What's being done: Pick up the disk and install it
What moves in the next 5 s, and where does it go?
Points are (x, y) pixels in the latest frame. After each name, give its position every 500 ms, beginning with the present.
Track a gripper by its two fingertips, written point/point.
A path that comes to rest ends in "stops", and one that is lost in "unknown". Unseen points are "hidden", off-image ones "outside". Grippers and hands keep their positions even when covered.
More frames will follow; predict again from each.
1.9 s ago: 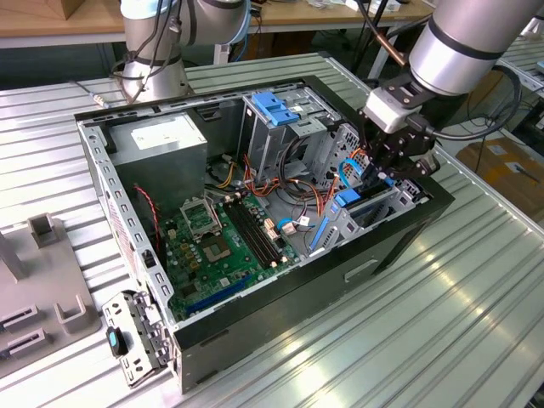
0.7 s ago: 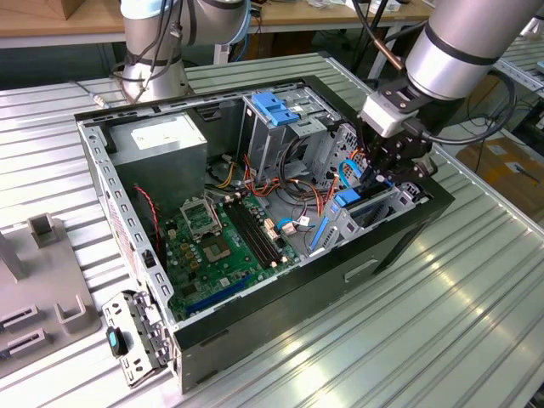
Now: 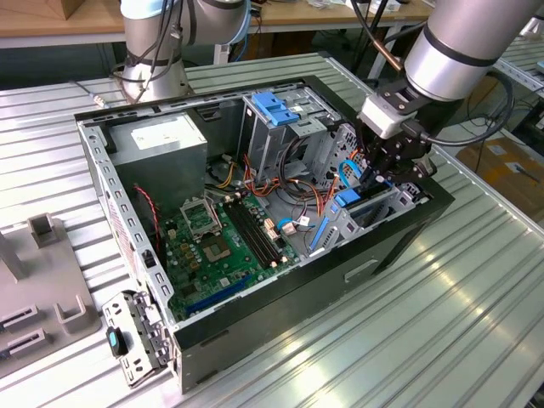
gripper: (367, 180)/(370, 183) (364, 178)/(372, 186) (362, 176)/(374, 188) (364, 173)/(376, 185) (366, 170)/(378, 183) stops

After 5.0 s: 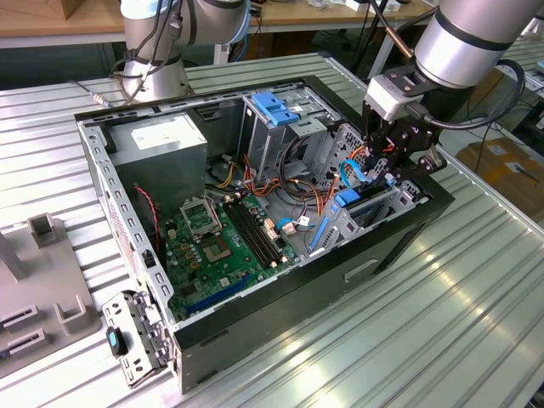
gripper: (369, 169)/(380, 182) (370, 167)/(381, 180) (373, 162)/(384, 175) (373, 162)/(384, 175) (373, 161)/(384, 174) (372, 160)/(383, 173) (370, 158)/(381, 171) (370, 158)/(381, 171) (370, 158)/(381, 171) (372, 157)/(383, 170) (376, 155)/(387, 167)

